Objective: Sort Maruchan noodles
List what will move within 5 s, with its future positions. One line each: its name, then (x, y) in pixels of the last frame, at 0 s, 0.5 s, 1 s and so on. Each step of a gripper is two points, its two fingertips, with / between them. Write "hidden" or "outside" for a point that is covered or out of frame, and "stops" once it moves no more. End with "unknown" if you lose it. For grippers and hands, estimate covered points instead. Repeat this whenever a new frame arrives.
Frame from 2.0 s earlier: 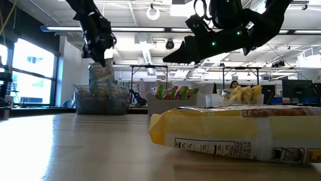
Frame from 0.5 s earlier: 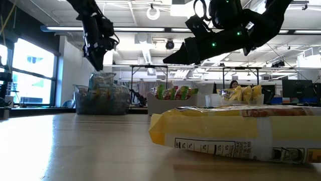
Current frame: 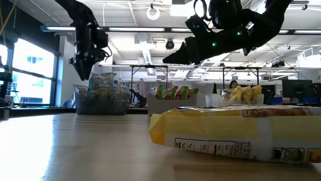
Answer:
blue ramen packet: (84, 99) (84, 99) (84, 97) (85, 96) (85, 94) (86, 91) (87, 91) (87, 92) stops
robot's left gripper: (83, 79)/(86, 78) (84, 87)/(87, 86) (85, 91)/(85, 91) (88, 82)/(88, 82) (87, 83)/(87, 83) (87, 83)/(87, 83) (92, 79)/(92, 79) (93, 78)/(93, 78) (90, 79)/(93, 79) (90, 88)/(90, 88) (101, 71)/(103, 70)

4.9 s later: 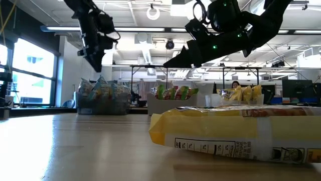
robot's left gripper: (97, 73)/(98, 73) (100, 82)/(104, 81) (103, 76)/(104, 76) (103, 85)/(103, 85) (98, 71)/(100, 71) (87, 82)/(87, 82) (91, 92)/(91, 92) (92, 100)/(92, 100) (98, 73)/(98, 73) (93, 90)/(93, 90) (92, 75)/(92, 75)

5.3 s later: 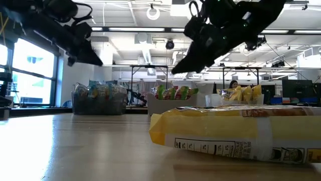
yellow Maruchan ramen packet: (242, 133) (242, 133) (242, 133) (240, 133) (225, 127) (194, 114) (181, 113) (169, 116) (162, 117) (164, 117) (166, 118)
robot's left gripper: (102, 65)/(102, 65) (113, 51)/(113, 51) (114, 60)/(114, 60) (115, 59)/(115, 59) (115, 59)/(115, 59) (115, 59)/(115, 59) (115, 67)/(115, 67) (130, 84)/(130, 80) (150, 109)/(149, 106) (156, 121)/(151, 121) (157, 113)/(157, 113)
robot's right gripper: (172, 71)/(172, 71) (210, 69)/(205, 82) (199, 92)/(198, 115) (189, 110)/(188, 121) (182, 109)/(182, 109) (198, 108)/(198, 108) (209, 116)/(209, 116) (201, 114)/(204, 116) (194, 110)/(201, 114) (193, 109)/(200, 113) (194, 91)/(197, 99)

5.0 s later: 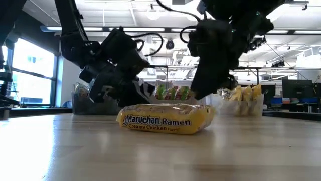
yellow Maruchan ramen packet: (166, 118) (169, 109) (171, 103) (171, 99) (167, 80) (164, 61) (178, 66) (197, 76) (216, 87) (219, 92) (217, 96)
robot's left gripper: (157, 113)/(157, 113) (160, 90)/(160, 90) (161, 81)/(161, 81) (161, 81)/(161, 81) (162, 82)/(162, 82) (147, 47)/(145, 46) (123, 46)/(122, 46) (122, 52)/(122, 52) stops
robot's right gripper: (194, 91)/(197, 99) (184, 82)/(185, 93) (179, 70)/(183, 91) (175, 75)/(179, 100) (175, 83)/(177, 94) (171, 61)/(171, 68) (181, 44)/(183, 48) (214, 60)/(218, 61) (217, 82)/(220, 82) (214, 89)/(218, 89) (210, 92)/(219, 92)

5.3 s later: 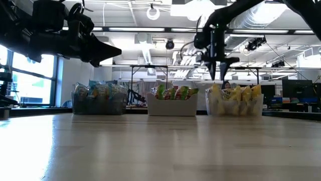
robot's left gripper: (122, 52)/(122, 52) (121, 54)/(121, 54) (120, 53)/(120, 52) (119, 58)/(119, 58) (119, 59)/(119, 58) (108, 52)/(108, 52) (103, 51)/(103, 51) (95, 51)/(95, 50) (88, 55)/(88, 55) (87, 56)/(87, 56) (87, 58)/(87, 58)
robot's right gripper: (213, 81)/(221, 81) (198, 68)/(198, 68) (200, 51)/(200, 51) (205, 56)/(205, 57) (206, 59)/(206, 59) (221, 58)/(221, 59) (226, 56)/(226, 56) (228, 55)/(228, 55) (236, 43)/(236, 44) (243, 40)/(243, 41) (242, 48)/(242, 48)

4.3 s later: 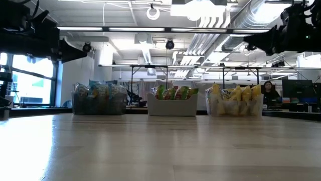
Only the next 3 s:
robot's right gripper: (243, 39)/(243, 40) (242, 45)/(242, 45) (242, 48)/(242, 49) stops

